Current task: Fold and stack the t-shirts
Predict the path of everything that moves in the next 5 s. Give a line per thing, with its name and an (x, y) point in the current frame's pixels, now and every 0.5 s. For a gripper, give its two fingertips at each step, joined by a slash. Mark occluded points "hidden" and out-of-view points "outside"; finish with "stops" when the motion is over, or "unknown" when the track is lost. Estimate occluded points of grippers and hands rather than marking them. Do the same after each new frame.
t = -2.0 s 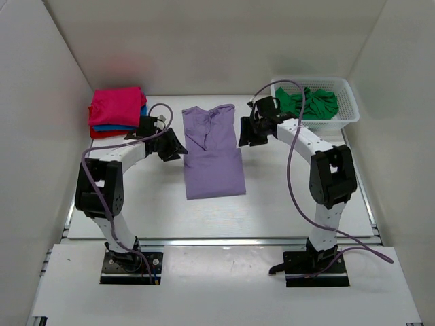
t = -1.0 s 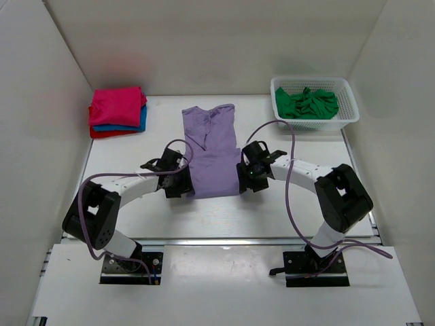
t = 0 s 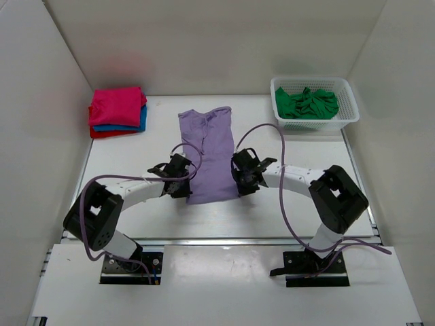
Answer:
purple t-shirt: (209, 156) (210, 184) (207, 187) (207, 176) (208, 171) (207, 170) (208, 165) stops
robot's left gripper: (187, 196)/(187, 196) (181, 224)/(181, 224) (178, 221)/(178, 221) (177, 190)/(177, 190) (178, 169)/(178, 169) (178, 161)/(179, 161) (175, 160)/(181, 156) (167, 141)/(174, 135) (170, 153)/(181, 148) (177, 152)/(180, 150) (177, 151)/(180, 149)
robot's right gripper: (240, 196)/(240, 196) (243, 228)/(243, 228) (241, 228)/(241, 228) (241, 188)/(241, 188) (237, 157)/(237, 157) (234, 150)/(234, 150) (227, 136)/(229, 136) (225, 127)/(231, 126) (224, 143)/(230, 141) (222, 137)/(226, 135) (224, 139)/(229, 138)

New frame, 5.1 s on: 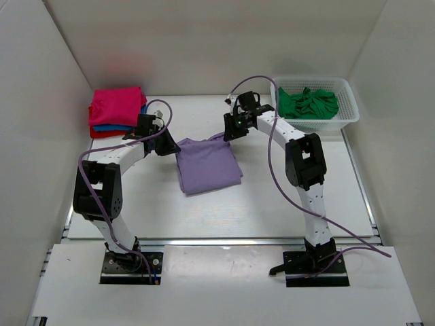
purple t-shirt: (208, 165) (208, 164) (206, 157) (206, 156) (207, 156) (213, 157) (189, 145) (157, 124) (134, 109) (121, 101) (124, 106)
robot's left gripper: (177, 151)/(180, 149) (177, 147)/(178, 147) (174, 148)/(178, 146) (168, 139)/(177, 133) (169, 158)/(183, 153) (185, 160)/(189, 160) (162, 156)/(163, 156) (146, 99)/(147, 99) (118, 83)/(119, 83) (92, 87)/(93, 86) (96, 105)/(97, 104)
robot's right gripper: (226, 140)/(228, 140) (226, 138)/(226, 138) (220, 130)/(221, 130) (223, 131)/(227, 130) (235, 127)/(248, 123) (249, 135)/(263, 132) (256, 133)/(269, 130) (254, 132)/(267, 130) (249, 131)/(263, 129) (239, 133)/(252, 130) (239, 130)/(253, 127)

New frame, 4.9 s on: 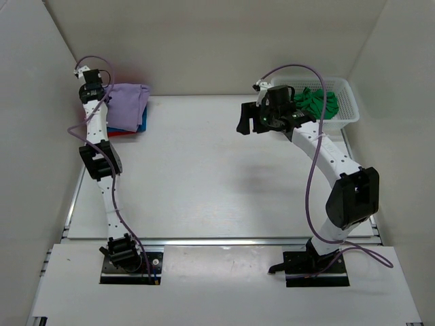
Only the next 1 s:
robot's left gripper: (99, 104)/(100, 103) (83, 112)/(96, 101) (91, 74)/(113, 63)
robot's right gripper: (238, 130)/(252, 127) (238, 132)/(259, 128) (270, 141)/(293, 141)

